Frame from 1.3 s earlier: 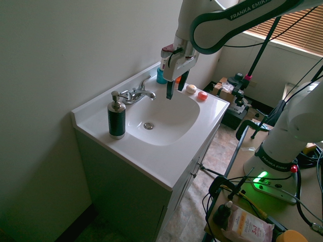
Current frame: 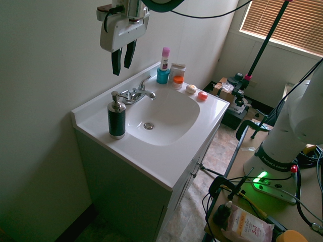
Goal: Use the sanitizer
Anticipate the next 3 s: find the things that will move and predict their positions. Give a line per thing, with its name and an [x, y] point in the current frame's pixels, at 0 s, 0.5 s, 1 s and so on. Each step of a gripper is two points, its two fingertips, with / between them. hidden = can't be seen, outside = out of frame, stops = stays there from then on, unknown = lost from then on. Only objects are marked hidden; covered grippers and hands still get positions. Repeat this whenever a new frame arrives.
robot gripper: [117, 75]/[127, 68] [113, 83]/[119, 79] [113, 88]/[115, 87] [114, 92]/[116, 91] [116, 95]/[118, 94] [115, 99]/[117, 98] [128, 61]/[130, 60]

